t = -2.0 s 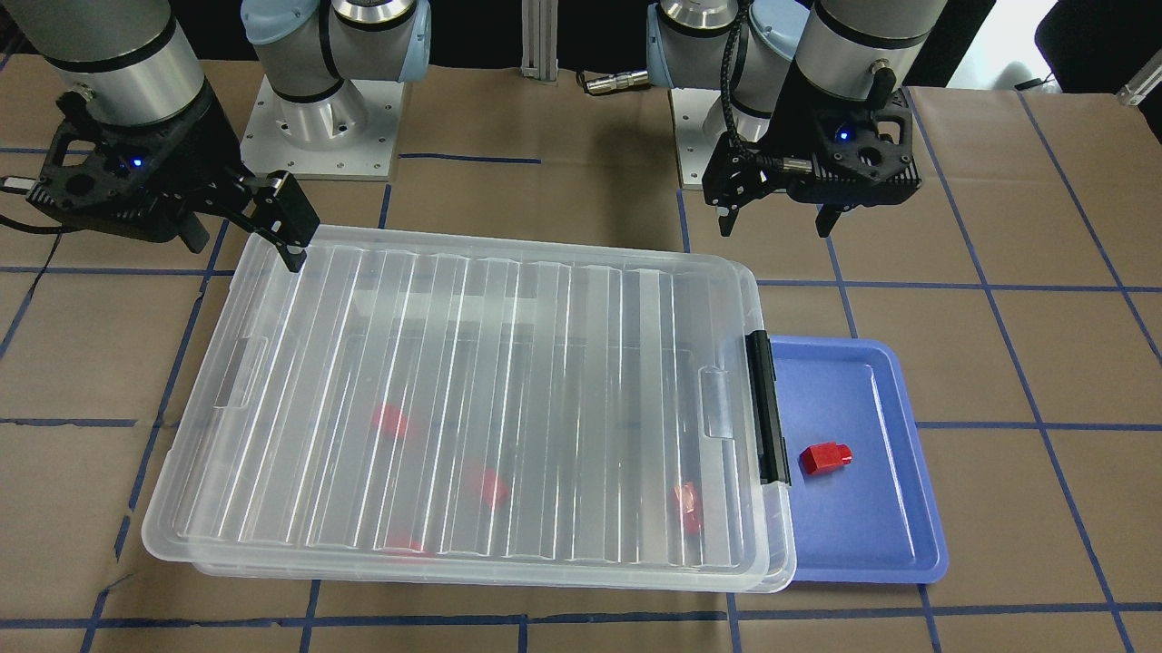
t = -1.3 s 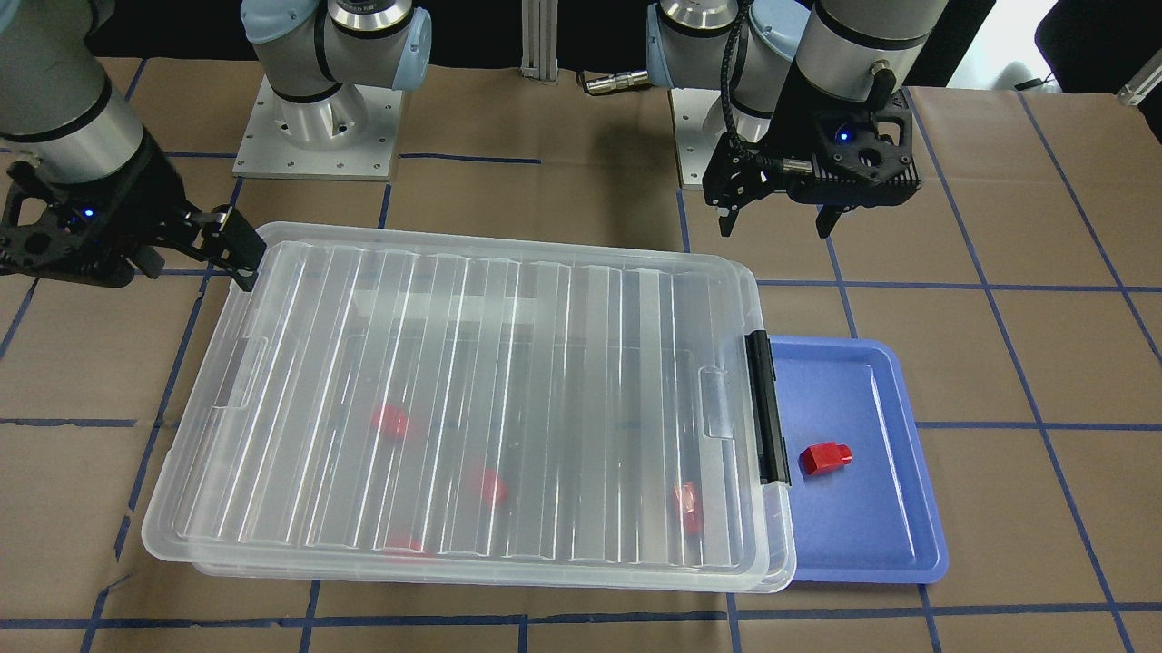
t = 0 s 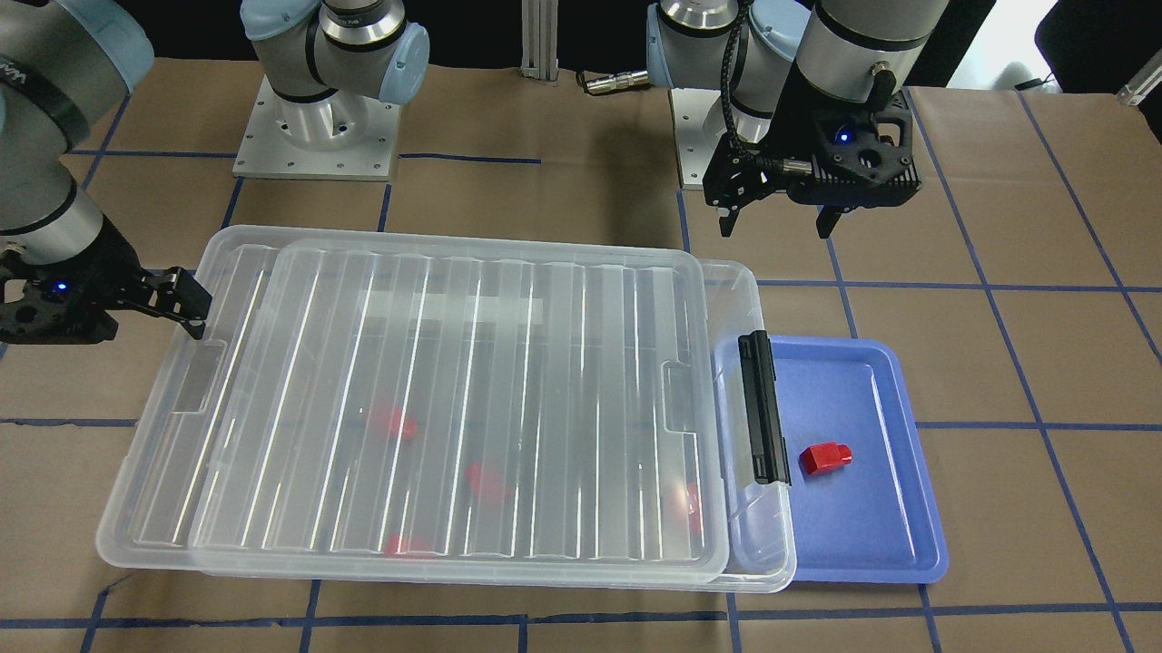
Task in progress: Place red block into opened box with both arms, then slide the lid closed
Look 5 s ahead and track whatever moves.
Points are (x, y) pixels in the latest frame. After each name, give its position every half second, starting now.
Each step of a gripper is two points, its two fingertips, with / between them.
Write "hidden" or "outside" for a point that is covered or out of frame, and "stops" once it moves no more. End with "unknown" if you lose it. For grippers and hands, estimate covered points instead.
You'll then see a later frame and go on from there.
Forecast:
clear ribbed plastic lid: (432, 401) (377, 397) (323, 393) (298, 392) stops
red block: (826, 459) (826, 459) (826, 459) (826, 459) (826, 459) (826, 459) (826, 459) (826, 459) (826, 459) (820, 440) (808, 408)
robot's left gripper: (815, 233)/(727, 231) (815, 233)/(726, 231) (814, 233)/(725, 231) (837, 247)/(747, 226) (916, 285)/(839, 230) (887, 361)/(842, 292) (871, 421)/(842, 355) (853, 469)/(830, 405) (837, 484)/(817, 423) (831, 478)/(822, 450) (846, 457)/(838, 431)
robot's right gripper: (200, 332)/(119, 332) (130, 324)/(47, 323) (82, 312)/outside (44, 302)/outside (24, 277)/outside (134, 245)/(45, 224) (281, 234)/(194, 214) (301, 240)/(209, 226) stops

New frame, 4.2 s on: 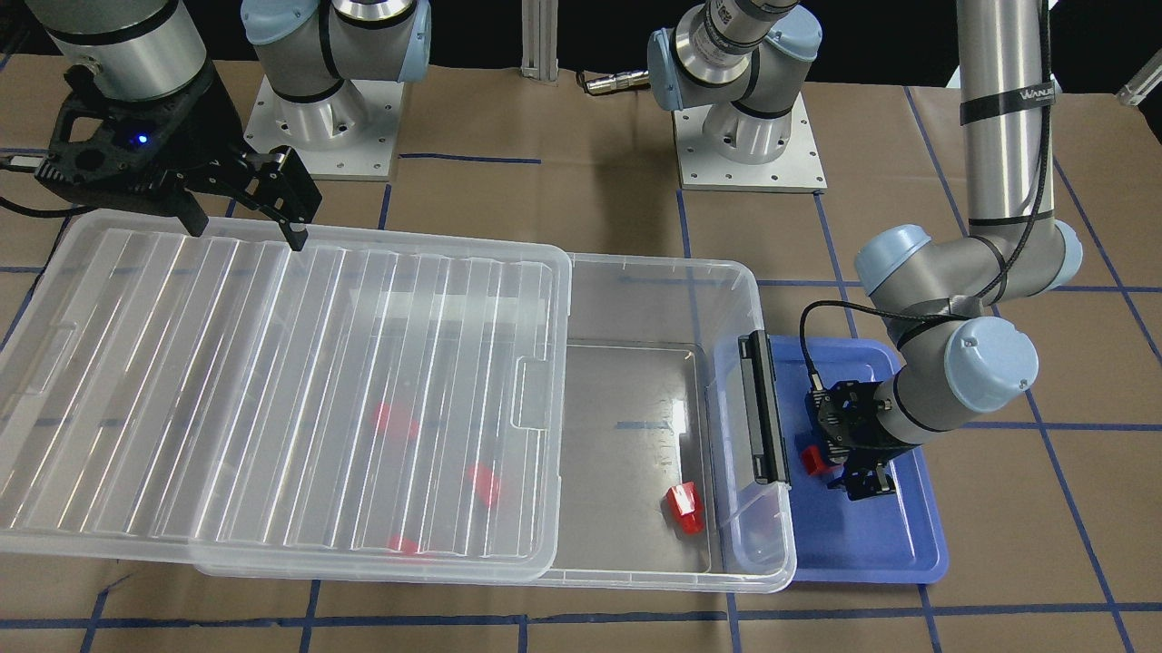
red block: (826, 459) (815, 427) (803, 394) (767, 374) (693, 386) (667, 411) (641, 436) (630, 446) stops
robot's left gripper: (832, 483)/(817, 432) (836, 476)/(828, 452) (843, 431)/(835, 403) (777, 385)/(768, 357) (688, 404)/(683, 377) (651, 430)/(648, 404) (641, 454)/(638, 424) (660, 451)/(651, 382) (704, 356)/(685, 278) (798, 300)/(733, 239) (828, 258)/(736, 242)
robot's right gripper: (298, 243)/(206, 229) (298, 243)/(207, 229) (297, 243)/(206, 230) (295, 242)/(205, 228) (291, 241)/(201, 226) (292, 236)/(202, 222) (288, 239)/(197, 225) (216, 246)/(121, 237) (25, 260)/outside outside (17, 320)/outside

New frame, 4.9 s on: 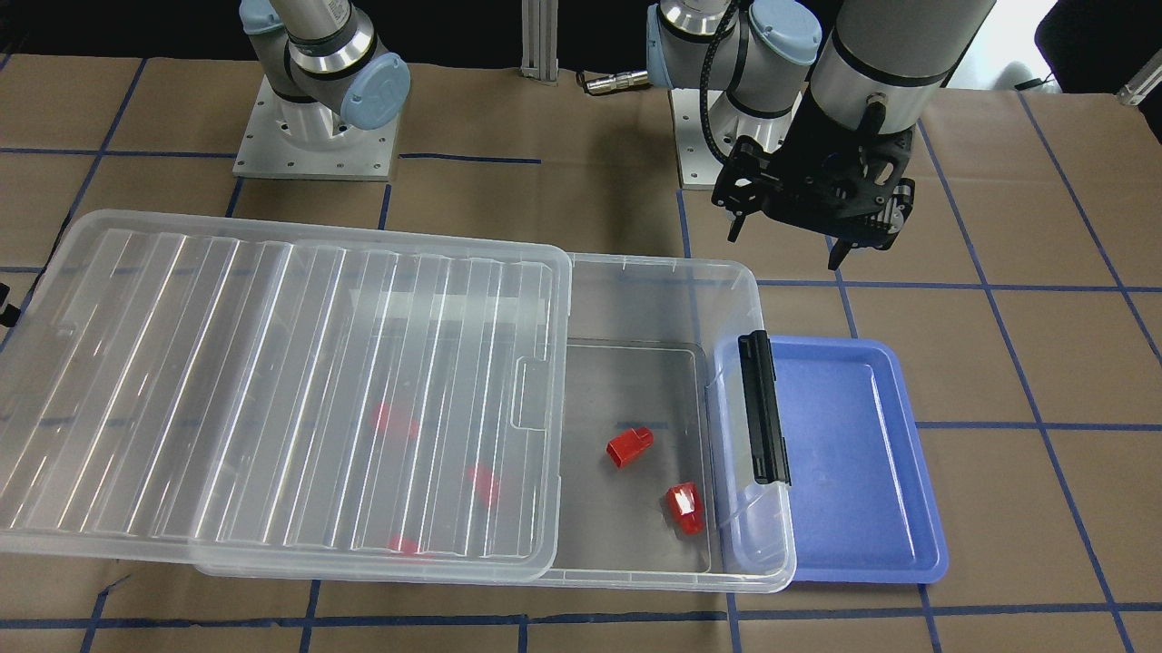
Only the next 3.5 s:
clear ribbed plastic lid: (290, 392) (323, 393) (356, 395) (390, 396) (425, 397) (460, 399) (474, 399) (474, 399)
robot's right gripper: (11, 319)/outside (35, 326)/outside (78, 324)/(7, 316) (138, 330)/(67, 324) (185, 328)/(117, 323) (209, 328)/(141, 324) (176, 305)/(99, 301) (242, 243)/(155, 234)

